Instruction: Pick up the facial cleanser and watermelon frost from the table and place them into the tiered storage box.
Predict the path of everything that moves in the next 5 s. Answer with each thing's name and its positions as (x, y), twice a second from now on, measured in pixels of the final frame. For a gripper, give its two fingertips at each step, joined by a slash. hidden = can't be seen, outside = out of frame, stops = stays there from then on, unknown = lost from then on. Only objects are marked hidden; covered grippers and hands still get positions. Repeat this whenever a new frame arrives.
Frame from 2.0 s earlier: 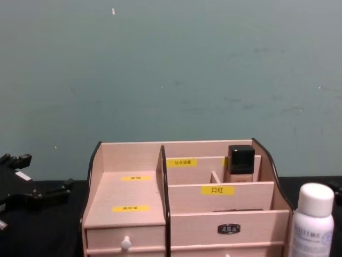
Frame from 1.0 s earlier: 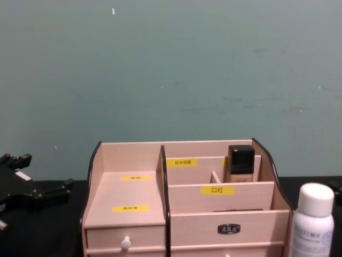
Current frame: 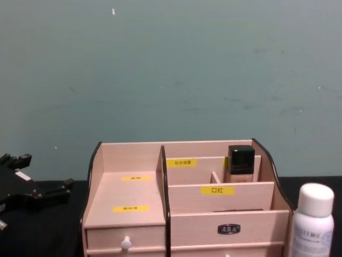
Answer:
white spray bottle: (311, 239) (311, 239) (311, 239) (311, 239) (311, 239) (311, 239) (311, 239) (311, 239) (310, 236) (282, 203) (235, 149)
right gripper: outside outside (339, 241)/(341, 213) (325, 242)/(341, 213) (304, 239)/(330, 212) (294, 238)/(320, 211) (291, 237)/(314, 213) (294, 234)/(309, 217) (293, 230)/(308, 214) (265, 195)/(281, 179) (218, 140)/(239, 124)

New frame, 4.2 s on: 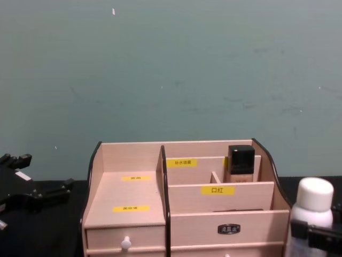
white spray bottle: (309, 235) (263, 181) (218, 135) (190, 122) (197, 123) (199, 130) (197, 150) (195, 166) (192, 168) (187, 166) (187, 166)
right gripper: (292, 228)/(307, 212) (246, 173)/(265, 157) (201, 125)/(223, 110) (173, 112)/(194, 100) (181, 113)/(200, 103) (183, 120)/(202, 110) (182, 139)/(200, 128) (180, 157)/(198, 145) (180, 155)/(202, 141) (188, 146)/(218, 130) (217, 156)/(249, 138)

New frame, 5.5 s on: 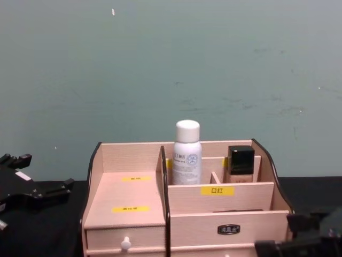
cream jar with blue lid: hidden hidden hidden hidden hidden hidden hidden hidden (224, 256) (168, 223) (126, 199)
right gripper: (256, 249)/(289, 222) (249, 253)/(278, 241) (242, 256)/(267, 255) (235, 256)/(261, 253) (233, 256)/(259, 254) (234, 256)/(256, 255) (236, 256)/(253, 256) (227, 256)/(243, 248) (211, 256)/(227, 234) (152, 221)/(175, 191) (107, 194)/(135, 167)

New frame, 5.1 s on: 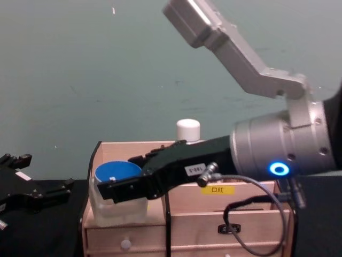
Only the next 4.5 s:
cream jar with blue lid: (119, 194) (119, 180) (122, 182) (125, 184) (128, 185) stops
right gripper: (99, 190)/(128, 164) (100, 176)/(128, 153) (103, 177)/(133, 153) (105, 179)/(139, 153) (108, 180)/(144, 153) (117, 137)/(155, 112) (178, 84)/(218, 63) (252, 89)/(288, 70) (315, 129)/(341, 111) (315, 137)/(341, 119)

